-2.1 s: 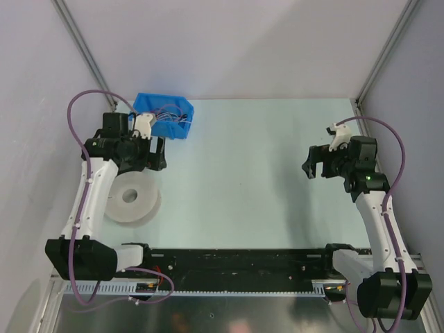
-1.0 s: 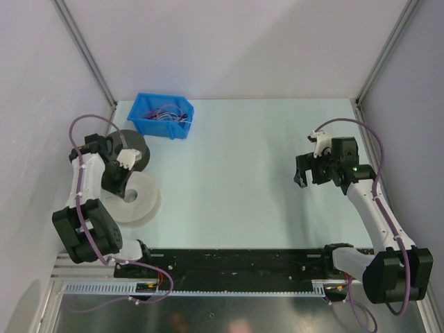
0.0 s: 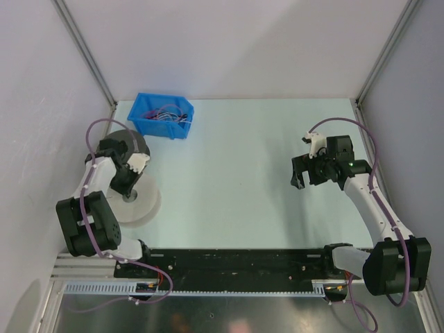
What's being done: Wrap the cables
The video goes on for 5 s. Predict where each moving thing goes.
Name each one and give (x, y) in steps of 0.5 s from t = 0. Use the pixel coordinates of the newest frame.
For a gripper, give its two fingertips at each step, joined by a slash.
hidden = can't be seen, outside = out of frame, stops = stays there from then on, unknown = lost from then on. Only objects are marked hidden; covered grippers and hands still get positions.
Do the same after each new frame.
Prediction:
white spool: (131, 197) (167, 192) (209, 183) (234, 178) stops
blue plastic bin: (162, 116) (162, 116) (162, 116) (162, 116) (162, 116) (161, 117) (166, 125) stops
thin orange wire: (164, 113) (164, 113) (164, 113) (164, 113) (164, 113) (164, 114) (166, 126) stops
black cable: (173, 117) (173, 117) (173, 117) (173, 117) (173, 117) (173, 118) (175, 133) stops
robot's left gripper: (129, 196)/(129, 196) (172, 191)/(172, 191) (237, 176)/(237, 176) (217, 123)/(220, 127) (180, 108)/(182, 109) (176, 120)/(178, 120) (172, 145)/(173, 146) (163, 103)/(173, 108) (154, 106)/(164, 114) (161, 114)/(166, 122) (170, 125)/(170, 125)
robot's right gripper: (292, 183)/(312, 175) (290, 182)/(310, 175) (295, 173)/(316, 167) (294, 158)/(315, 153) (287, 158)/(307, 151) (287, 158)/(307, 151) (280, 157)/(300, 149) (252, 147)/(270, 135) (212, 131)/(228, 116) (202, 130)/(217, 115) (201, 130)/(214, 113)

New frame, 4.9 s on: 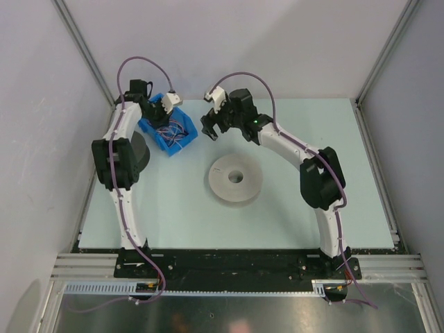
thin orange wire: (166, 126) (166, 124) (166, 122) (166, 120) (167, 115) (169, 107) (171, 99) (174, 87) (179, 73) (190, 59) (206, 47)
black cable: (175, 133) (175, 133) (175, 133) (175, 133) (175, 133) (176, 131) (176, 130) (176, 128) (176, 125) (176, 119) (176, 110)
robot's left gripper: (169, 125)/(169, 125) (170, 115)/(170, 115) (171, 111)/(171, 111) (164, 105)/(167, 113) (148, 102)/(159, 120) (165, 106)/(173, 120) (165, 110)/(173, 119) (160, 112)/(166, 118) (158, 114)/(164, 119) (158, 114)/(161, 117) (158, 114)/(159, 116)
robot's right gripper: (203, 131)/(216, 114) (181, 124)/(192, 106) (178, 119)/(186, 107) (179, 106)/(179, 106) (177, 94)/(177, 94) (176, 85)/(176, 85) (174, 72)/(174, 72) (180, 46)/(180, 46) (201, 17)/(201, 17) outside outside

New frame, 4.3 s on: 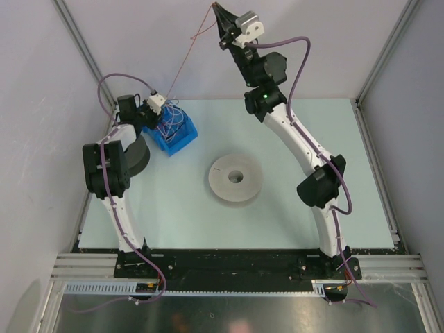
thin orange wire: (183, 64) (200, 51) (216, 39) (237, 27) (239, 45) (240, 62) (236, 63) (234, 62) (229, 54) (247, 47) (305, 64)
black cable: (176, 123) (176, 114) (176, 105) (184, 100) (195, 113) (206, 127) (207, 127) (207, 125) (186, 116) (160, 104) (148, 104)
robot's left gripper: (158, 114)/(162, 118) (157, 113)/(160, 115) (156, 116)/(156, 116) (151, 113)/(151, 113) (151, 114)/(151, 114) (143, 106)/(155, 115) (156, 102)/(168, 120) (206, 122)/(211, 139) (185, 121)/(185, 121) (157, 109)/(157, 109) (149, 110)/(149, 110)
robot's right gripper: (216, 3)/(216, 3) outside outside outside outside outside outside outside outside outside outside

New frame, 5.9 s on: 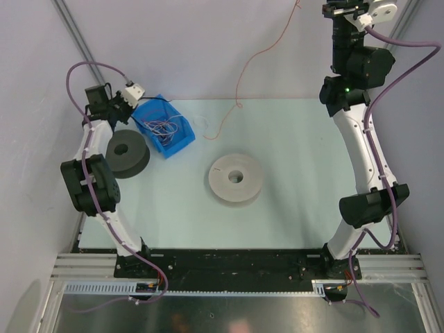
thin orange wire: (259, 53) (288, 49) (295, 51) (285, 62) (311, 57) (301, 59) (308, 64) (301, 66) (280, 75) (265, 98) (241, 131)
black cable: (139, 104) (152, 108) (164, 113) (172, 117) stops
robot's left gripper: (134, 109)/(134, 109) (137, 113)/(139, 116) (155, 98)/(164, 113) (183, 95)/(189, 110) (205, 112)/(206, 127) (206, 120)/(206, 120) (179, 80)/(179, 80) (149, 97)/(149, 97) (146, 98)/(158, 115) (129, 73)/(153, 88) (155, 115)/(174, 130)
robot's right gripper: outside outside outside outside outside outside outside outside outside (320, 0)/(320, 0) (268, 33)/(269, 33)

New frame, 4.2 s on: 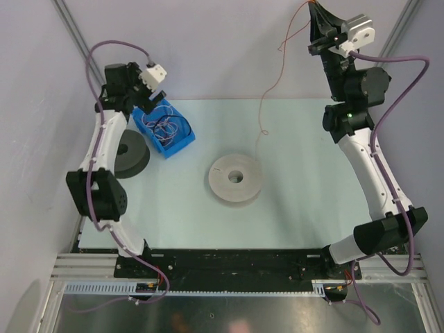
thin orange wire: (278, 80) (254, 114) (229, 147) (217, 166) (228, 158) (228, 159) (228, 159) (228, 159) (219, 188) (214, 211) (218, 216)
robot's left gripper: (137, 83)/(155, 101) (143, 88)/(165, 105) (160, 134)/(177, 149) (164, 167)/(178, 183) (184, 207)/(183, 230) (193, 231)/(185, 246) (195, 236)/(192, 241) (194, 230)/(194, 230) (169, 156)/(169, 156) stops
robot's right gripper: outside (310, 11)/(310, 11) (257, 29)/(257, 29) (255, 102)/(255, 102) (275, 116)/(275, 116) (275, 118)/(275, 118) (274, 118)/(274, 118) (273, 122)/(273, 122) (266, 157)/(266, 157) (265, 198)/(268, 179) (279, 186)/(283, 174)

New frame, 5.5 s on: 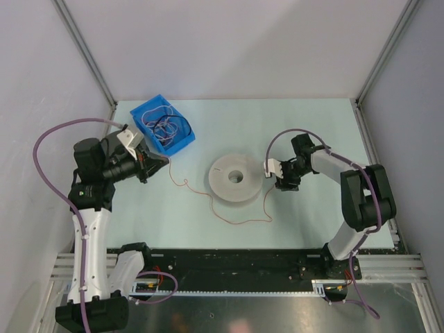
white spool: (235, 178) (235, 178) (235, 178) (235, 178) (238, 177) (243, 180) stops
thin orange wire: (219, 217) (219, 217) (219, 218) (223, 202) (229, 194) (236, 200) (247, 224) (237, 205) (228, 150) (224, 148) (223, 151)
robot's left gripper: (168, 160)/(168, 160) (169, 160)/(169, 160) (168, 160)/(168, 160) (143, 142)/(143, 142) (99, 135)/(99, 135) (101, 154)/(101, 154) (118, 172)/(118, 172) (116, 150)/(116, 150) (101, 152)/(101, 152) (87, 185)/(87, 185) (87, 197)/(87, 197)
robot's right gripper: (282, 190)/(279, 177) (275, 187)/(272, 179) (276, 183)/(276, 183) (319, 165)/(319, 165) (366, 163)/(366, 163) (378, 177)/(378, 177) (379, 208)/(379, 208) (373, 171)/(373, 171) (369, 126)/(369, 126) (379, 112)/(379, 112) (371, 112)/(371, 112)

